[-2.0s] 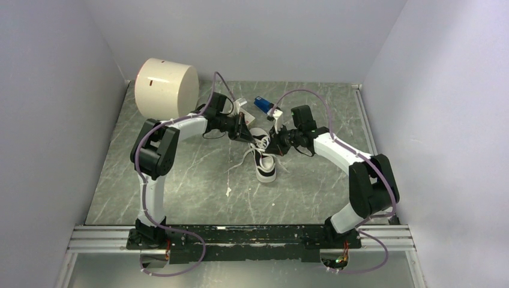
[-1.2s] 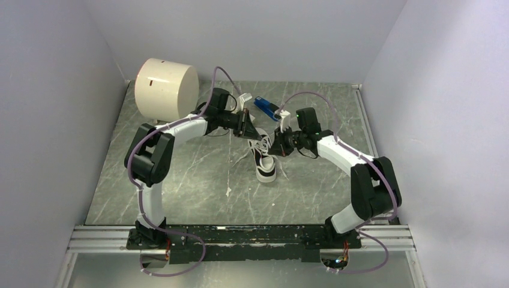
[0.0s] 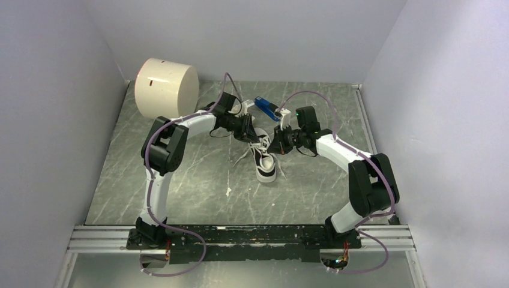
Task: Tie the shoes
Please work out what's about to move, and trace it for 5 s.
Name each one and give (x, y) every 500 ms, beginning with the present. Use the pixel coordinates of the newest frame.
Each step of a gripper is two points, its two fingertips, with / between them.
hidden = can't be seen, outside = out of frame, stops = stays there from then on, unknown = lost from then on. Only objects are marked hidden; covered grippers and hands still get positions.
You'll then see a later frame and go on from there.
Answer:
robot's right gripper: (268, 150)/(268, 150) (266, 146)/(266, 146) (264, 144)/(264, 144) (264, 144)/(264, 144) (265, 139)/(271, 139) (265, 142)/(268, 142) (264, 141)/(268, 140) (264, 142)/(264, 142) (265, 138)/(265, 138) (257, 142)/(258, 142) (272, 138)/(276, 139)

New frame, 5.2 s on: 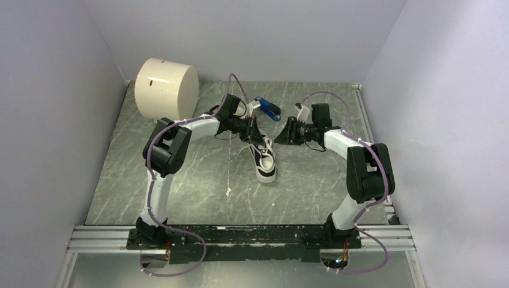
robot's left gripper: (266, 145)/(266, 145) (265, 145)/(266, 145) (265, 146)/(265, 146) (265, 146)/(265, 146) (258, 145)/(263, 145) (259, 140)/(263, 139) (259, 141)/(259, 141) (255, 147)/(255, 146) (249, 156)/(249, 156) (244, 156)/(244, 156) (240, 165)/(240, 165)
robot's right gripper: (274, 141)/(279, 142) (268, 143)/(270, 143) (266, 143)/(268, 144) (263, 146)/(264, 146) (264, 146)/(264, 146) (264, 146)/(264, 146) (265, 147)/(265, 147) (268, 147)/(268, 147) (269, 142)/(270, 142) (268, 134)/(268, 134) (266, 129)/(266, 129)

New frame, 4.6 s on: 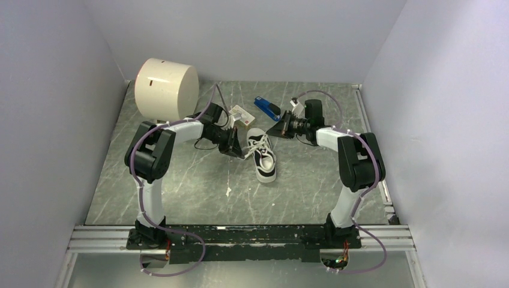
robot's right gripper: (267, 132)/(267, 132) (266, 129)/(266, 129) (270, 128)/(270, 129) (270, 134)/(275, 133) (263, 147)/(265, 146) (265, 151)/(268, 149) (267, 151)/(267, 151) (267, 167)/(267, 167) (266, 169)/(268, 169) (262, 142)/(268, 145) (259, 143)/(264, 145)

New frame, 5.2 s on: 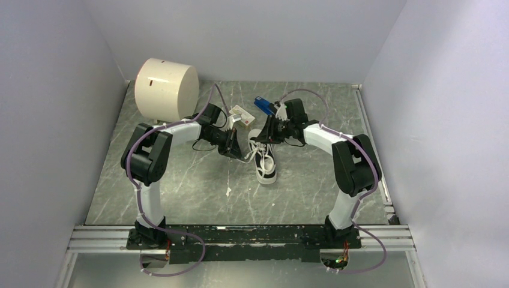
robot's left gripper: (244, 159)/(244, 159) (243, 159)/(244, 159) (240, 162)/(241, 162) (236, 167)/(237, 167) (235, 167)/(235, 167) (231, 171)/(231, 171) (237, 166)/(237, 166) stops
robot's right gripper: (256, 140)/(260, 141) (263, 138)/(263, 138) (270, 137)/(270, 137) (276, 142)/(276, 142) (284, 144)/(284, 144) (296, 139)/(296, 140) (262, 140)/(272, 140) (259, 154)/(270, 151) (256, 154)/(263, 151) (257, 150)/(265, 147) (261, 149)/(261, 149)

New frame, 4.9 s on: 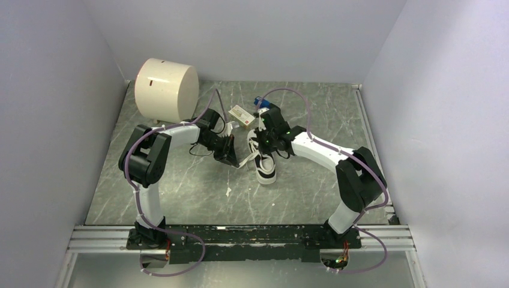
robot's right gripper: (260, 149)/(261, 149) (269, 146)/(269, 146) (273, 146)/(274, 146) (275, 143)/(287, 144) (258, 147)/(268, 148) (245, 157)/(252, 157) (246, 158)/(252, 158) (242, 157)/(252, 158) (247, 157)/(254, 159) (251, 159)/(251, 160) (244, 161)/(245, 161)

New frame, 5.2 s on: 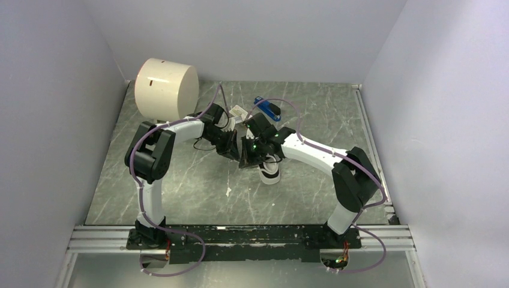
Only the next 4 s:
robot's right gripper: (240, 166)/(240, 166) (232, 166)/(241, 165) (271, 137)/(278, 137) (270, 149)/(274, 148) (268, 150)/(271, 149) (268, 148)/(270, 148) (273, 143)/(273, 143) (279, 142)/(279, 142) (281, 142)/(283, 142)

